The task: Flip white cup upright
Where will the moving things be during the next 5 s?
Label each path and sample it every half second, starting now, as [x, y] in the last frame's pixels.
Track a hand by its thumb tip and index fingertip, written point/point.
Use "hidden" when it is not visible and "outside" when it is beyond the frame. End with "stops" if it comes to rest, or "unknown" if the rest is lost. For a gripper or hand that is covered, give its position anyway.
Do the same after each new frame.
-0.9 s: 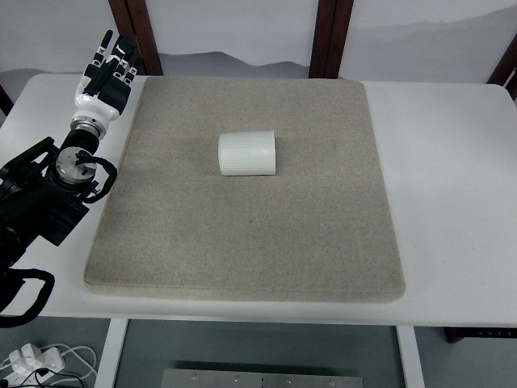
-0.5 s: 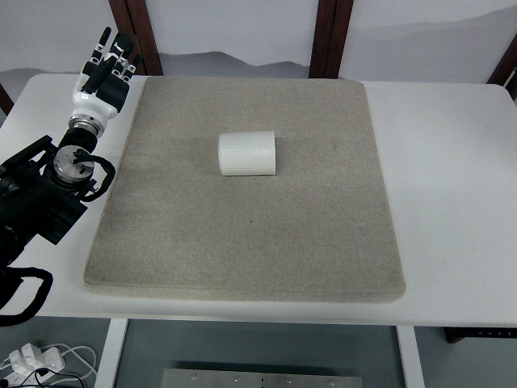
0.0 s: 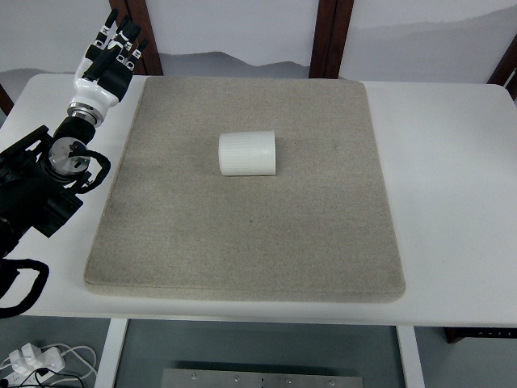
white cup: [247, 154] [247, 154] [247, 154] [247, 154] [247, 154] [247, 154] [247, 152] [247, 149] [247, 146] [249, 123] [244, 100]
black and white robot hand: [136, 28]/[115, 11] [200, 38]/[178, 1] [218, 83]/[225, 39] [237, 129]/[271, 77] [236, 151]/[271, 106] [241, 164]/[275, 122] [247, 167]/[278, 126] [249, 166]/[279, 127] [252, 166]/[281, 129] [255, 140]/[276, 99] [248, 113]/[259, 65]

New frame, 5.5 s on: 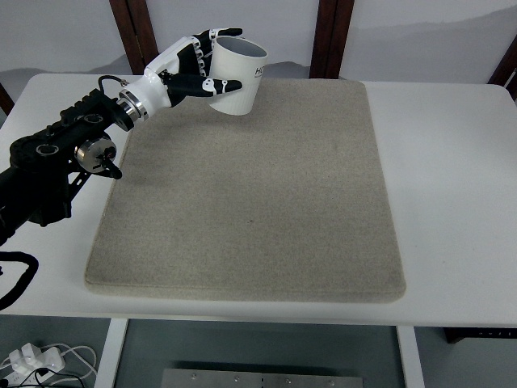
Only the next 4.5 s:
white cup: [238, 76] [245, 91] [249, 116] [244, 125] [244, 124] [233, 136] stops
black and white robot hand: [240, 85]/[241, 32] [249, 101]/[246, 47] [253, 128]/[255, 77] [248, 137]/[250, 87] [248, 135]/[248, 85] [249, 133]/[245, 75] [250, 116]/[247, 55] [213, 60]/[199, 8] [182, 42]/[156, 0] [159, 23]/[125, 0]

